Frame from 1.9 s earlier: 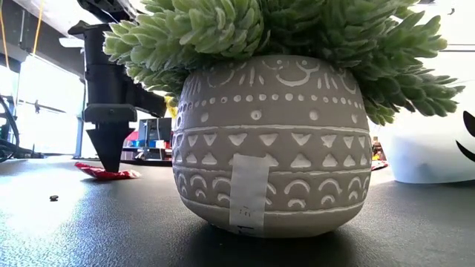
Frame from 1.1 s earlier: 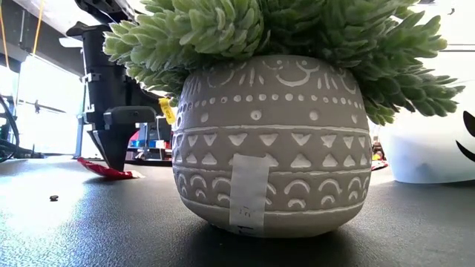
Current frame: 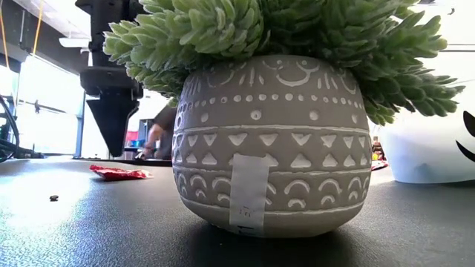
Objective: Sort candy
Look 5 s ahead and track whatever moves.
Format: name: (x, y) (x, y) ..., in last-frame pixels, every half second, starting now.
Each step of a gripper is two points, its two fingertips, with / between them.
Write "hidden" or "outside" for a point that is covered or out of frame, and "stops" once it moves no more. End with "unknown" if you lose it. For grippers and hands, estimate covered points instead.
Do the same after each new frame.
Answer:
red candy packet: (120, 174) (120, 171) (117, 168) (123, 164) (151, 138) hidden hidden hidden hidden hidden hidden
black robot gripper: (116, 157)/(119, 155) (112, 173)/(116, 168) (111, 183)/(114, 177) (121, 175)/(123, 172) (150, 144)/(153, 142) outside outside outside outside outside outside

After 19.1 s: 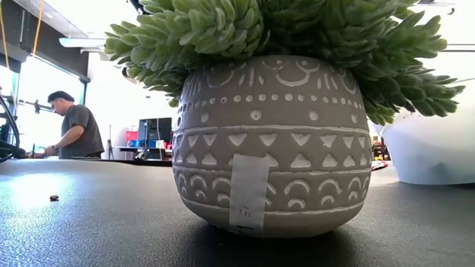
black robot gripper: outside outside outside outside outside (347, 156)/(370, 154) (356, 166)/(379, 165) (360, 168)/(380, 165) (374, 171)/(384, 168) (371, 167)/(378, 166) (359, 159)/(372, 157)

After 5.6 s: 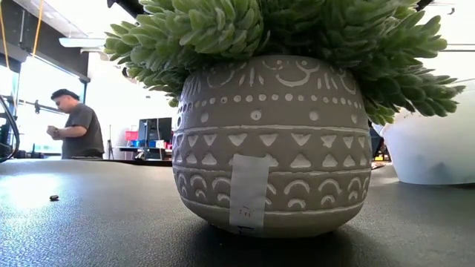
black robot gripper: (355, 162)/(373, 159) (366, 170)/(375, 169) (368, 170)/(372, 169) (364, 165)/(368, 164) (364, 161)/(367, 159) outside outside outside outside outside outside

